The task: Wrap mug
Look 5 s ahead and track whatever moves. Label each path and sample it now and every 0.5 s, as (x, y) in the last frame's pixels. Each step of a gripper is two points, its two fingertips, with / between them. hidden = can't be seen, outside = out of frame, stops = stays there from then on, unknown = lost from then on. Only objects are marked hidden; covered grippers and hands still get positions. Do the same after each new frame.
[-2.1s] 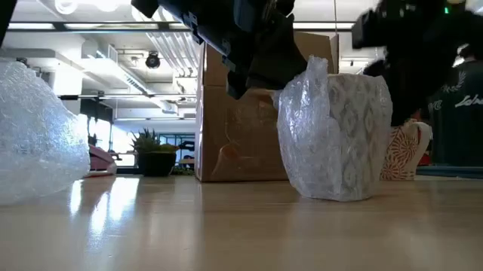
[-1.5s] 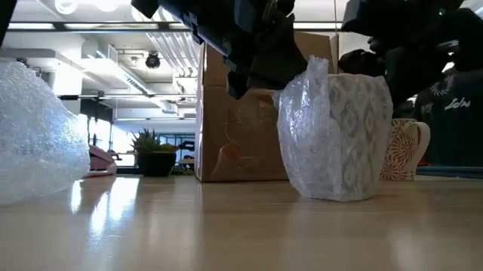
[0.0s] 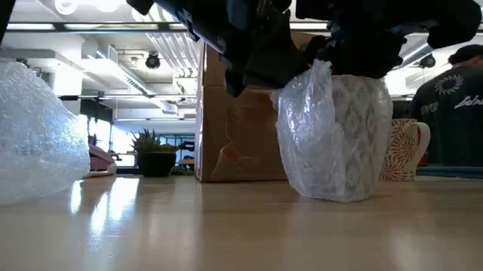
left gripper: (317, 81)/(299, 91) (317, 81)/(299, 91) (318, 81)/(300, 92) (318, 81)/(300, 92) (308, 73)/(292, 82) (281, 41)/(271, 48) (307, 58)/(297, 68) (327, 70)/(315, 78) (330, 70)/(319, 79) (329, 68)/(320, 77) (312, 78)/(302, 85)
right gripper: (353, 96)/(340, 90) (349, 85)/(338, 79) (341, 67)/(334, 61) (346, 92)/(335, 86) (347, 98)/(337, 92) (347, 96)/(337, 90) (348, 96)/(338, 90) (351, 89)/(341, 84) (351, 91)/(341, 87) (350, 96)/(340, 91) (347, 98)/(337, 93)

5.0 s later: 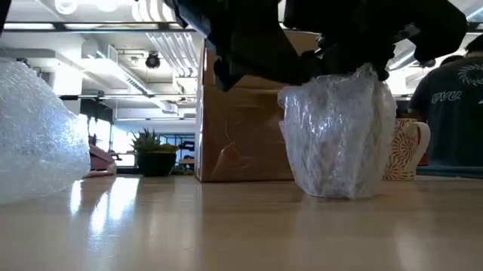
grey patterned mug: (341, 137) (340, 136) (340, 138) (340, 136) (340, 135) (338, 136) (337, 137) (349, 138) (360, 138) (372, 140) (372, 141)
clear bubble wrap sheet: (338, 133) (337, 130) (337, 132) (337, 129) (337, 126) (334, 127) (331, 129) (345, 133) (362, 133) (376, 136) (373, 137)
left gripper: (312, 78)/(302, 85) (315, 75)/(305, 83) (310, 88)/(300, 97) (311, 77)/(302, 86) (312, 66)/(304, 75) (267, 69)/(259, 77) (221, 72)/(214, 79) (203, 74)/(196, 80) stops
right gripper: (347, 98)/(337, 93) (344, 84)/(334, 80) (346, 80)/(335, 75) (348, 74)/(337, 69) (350, 68)/(338, 63) (336, 76)/(324, 71) (321, 84)/(310, 78) (318, 97)/(309, 93) (326, 100)/(319, 96) (343, 103)/(335, 98) (350, 104)/(342, 99)

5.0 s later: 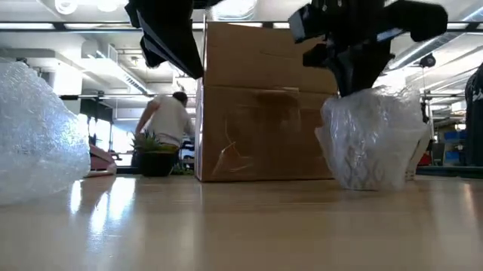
grey patterned mug: (372, 141) (372, 141) (372, 141) (365, 101) (359, 61) (342, 30) (309, 10) hidden hidden hidden hidden
clear bubble wrap sheet: (373, 137) (371, 136) (371, 136) (366, 97) (360, 58) (343, 27) (309, 9) hidden hidden hidden hidden
left gripper: (204, 73)/(197, 79) (204, 73)/(197, 79) (204, 73)/(197, 79) (204, 72)/(198, 78) (205, 71)/(198, 77) (207, 70)/(200, 76) (210, 67)/(203, 73) (208, 63)/(201, 69) (207, 61)/(200, 67) (212, 59)/(206, 65) (226, 87)/(220, 91)
right gripper: (350, 104)/(342, 99) (355, 47)/(349, 44) (370, 73)/(353, 82) outside outside outside outside (270, 64)/(260, 60) (268, 113)/(258, 109) (278, 113)/(255, 109) (302, 16)/(272, 14)

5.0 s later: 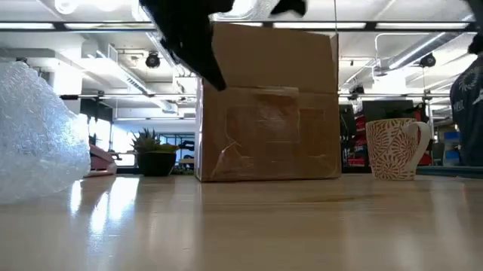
clear bubble wrap sheet: (36, 137) (36, 137) (36, 137) (36, 137) (36, 137) (36, 138) (47, 140) (107, 133) (166, 126) (197, 96) (237, 126)
left gripper: (226, 87)/(220, 91) (221, 109)/(215, 114) (213, 113)/(208, 119) (157, 62)/(149, 67) (59, 35)/(47, 41) (32, 29)/(24, 35) outside outside outside outside outside
right gripper: (302, 16)/(272, 14) outside outside outside (345, 32)/(338, 29) (213, 75)/(206, 70) (40, 131)/(35, 123) (130, 80)/(121, 73) (219, 30)/(208, 23) outside outside

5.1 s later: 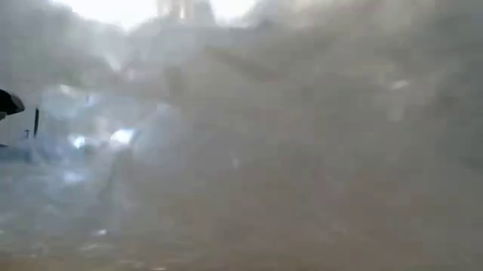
clear bubble wrap sheet: (245, 135) (256, 138) (260, 160) (258, 162) (250, 154) (243, 154) (241, 154) (241, 154) (239, 156) (235, 159) (230, 162)
right gripper: outside outside outside outside outside (408, 79)/(392, 75) (403, 106)/(386, 102) (398, 131)/(381, 127) outside outside outside

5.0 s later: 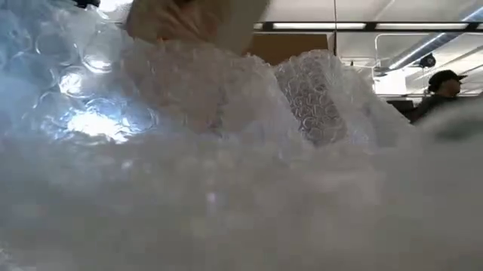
clear bubble wrap sheet: (230, 162) (243, 162) (239, 162) (238, 162) (249, 165) (264, 169) (277, 157) (258, 139) (246, 139) (230, 138) (196, 113)
orange floral mug: (189, 45) (186, 110) (178, 121) (176, 120) (176, 120) (176, 120) (176, 120) (169, 120) stops
left gripper: outside (71, 96)/(59, 100) (75, 98)/(60, 100) outside outside (102, 93)/(88, 96) (62, 37)/(54, 40) (92, 60)/(80, 63) (121, 87)/(106, 89) stops
right gripper: outside (215, 64)/(198, 60) outside (303, 103)/(293, 96) outside outside (223, 26)/(208, 19) outside outside outside (253, 45)/(239, 39)

